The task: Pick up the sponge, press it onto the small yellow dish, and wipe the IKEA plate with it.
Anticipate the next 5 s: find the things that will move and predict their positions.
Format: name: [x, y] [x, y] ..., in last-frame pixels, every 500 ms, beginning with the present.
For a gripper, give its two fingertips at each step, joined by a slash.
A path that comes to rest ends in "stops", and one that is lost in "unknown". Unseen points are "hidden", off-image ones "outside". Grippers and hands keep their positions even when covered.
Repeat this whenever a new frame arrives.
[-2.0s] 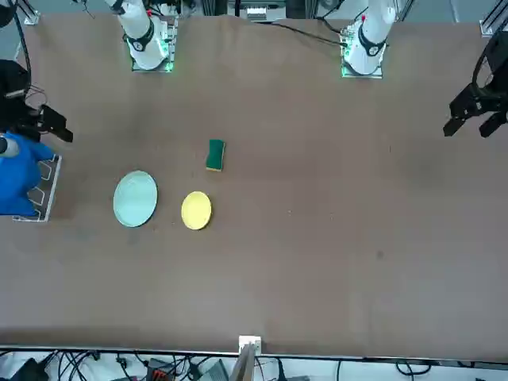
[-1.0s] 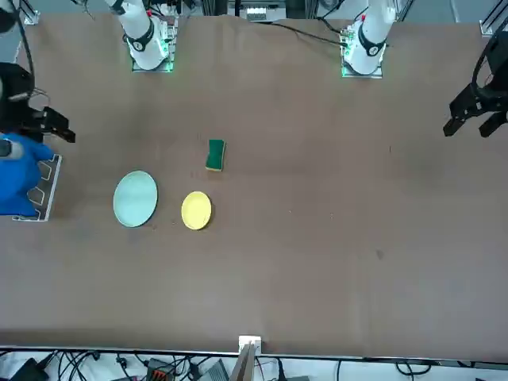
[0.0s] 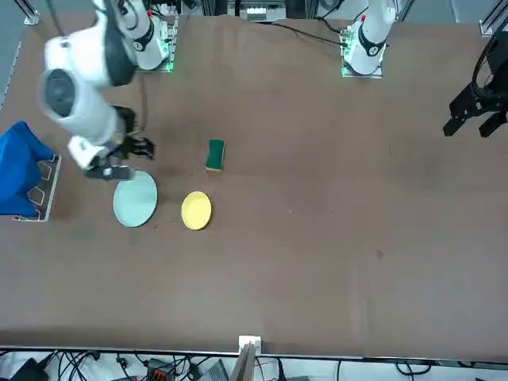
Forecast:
green and yellow sponge: [215, 155] [215, 155] [215, 155] [215, 155] [215, 155] [215, 155] [215, 155] [213, 156] [209, 160] [205, 164] [187, 180]
left gripper: [149, 158]/[152, 148] [191, 156]/[198, 148] [208, 155]/[222, 149] [208, 154]/[225, 150] [207, 154]/[227, 150] [208, 154]/[227, 151] [210, 154]/[222, 153] [209, 155]/[219, 154] [206, 158]/[215, 157] [202, 160]/[212, 160] [185, 175]/[194, 172]

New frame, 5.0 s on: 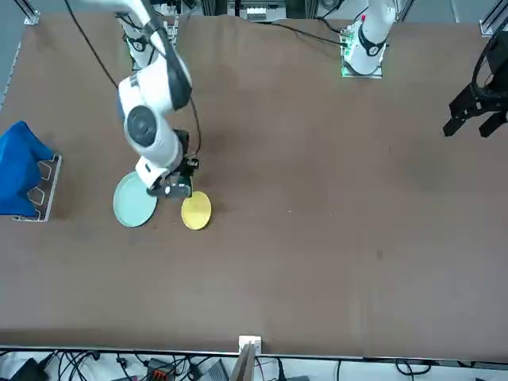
green and yellow sponge: [187, 180] [187, 194] [191, 200] [194, 204] [195, 205] [195, 206] [194, 208] [194, 212] [176, 208] [158, 203] [139, 194]
left gripper: [185, 175]/[194, 172] [189, 188]/[194, 183] [192, 196]/[198, 191] [194, 201]/[199, 196] [196, 202]/[200, 198] [196, 204]/[201, 199] [195, 205]/[200, 200] [195, 209]/[199, 204] [176, 205]/[179, 200] [157, 201]/[158, 195] [141, 192]/[142, 187]

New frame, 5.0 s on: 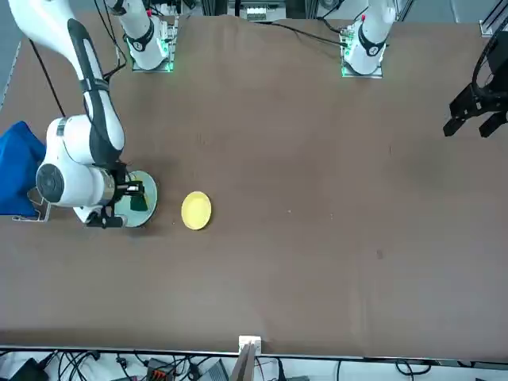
green and yellow sponge: [139, 194] [136, 183] [133, 185] [130, 187] [128, 199] [128, 208] [136, 207] [143, 204] [143, 187] [141, 178] [133, 178]
left gripper: [141, 192]/[142, 187] [139, 181]/[139, 175] [136, 182]/[136, 177] [133, 183]/[133, 178] [132, 196]/[132, 190] [134, 205]/[134, 199] [142, 204]/[142, 199] [148, 201]/[149, 195] [147, 185]/[148, 179] [145, 177]/[145, 171] [136, 176]/[136, 171]

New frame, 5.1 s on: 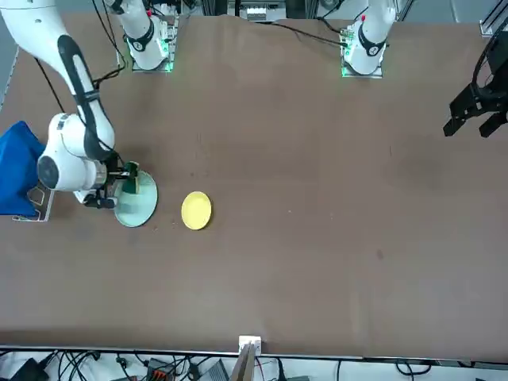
green and yellow sponge: [131, 178] [124, 181] [121, 191] [127, 198] [133, 205] [139, 207] [140, 199] [142, 191] [138, 190] [132, 193] [126, 195]
left gripper: [133, 176]/[134, 171] [128, 179]/[129, 174] [121, 189]/[121, 183] [129, 196]/[129, 191] [137, 204]/[138, 198] [143, 207]/[145, 202] [144, 199]/[145, 194] [144, 191]/[145, 185] [140, 190]/[141, 184] [134, 191]/[135, 186] [128, 193]/[129, 187]

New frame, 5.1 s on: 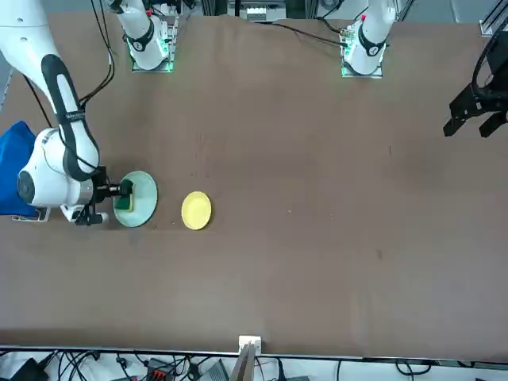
green and yellow sponge: [125, 195] [129, 205] [135, 201] [147, 178] [173, 166] [188, 159] [200, 155] [212, 150] stops
left gripper: [127, 193]/[128, 187] [132, 202]/[132, 196] [138, 196]/[138, 191] [151, 173]/[153, 168] [173, 162]/[180, 159] [187, 157]/[195, 154] [198, 152]/[207, 150] [210, 148]/[219, 147] [204, 150]/[221, 146] [199, 160]/[210, 151] [174, 171]/[175, 160]

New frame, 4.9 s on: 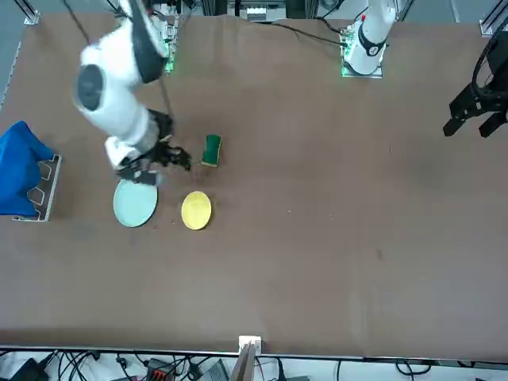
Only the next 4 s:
left gripper: [187, 169]/[190, 159] [135, 175]/[132, 164] [95, 169]/[93, 156] [67, 161]/[63, 146] [72, 159]/[68, 144] [77, 157]/[74, 141] stops

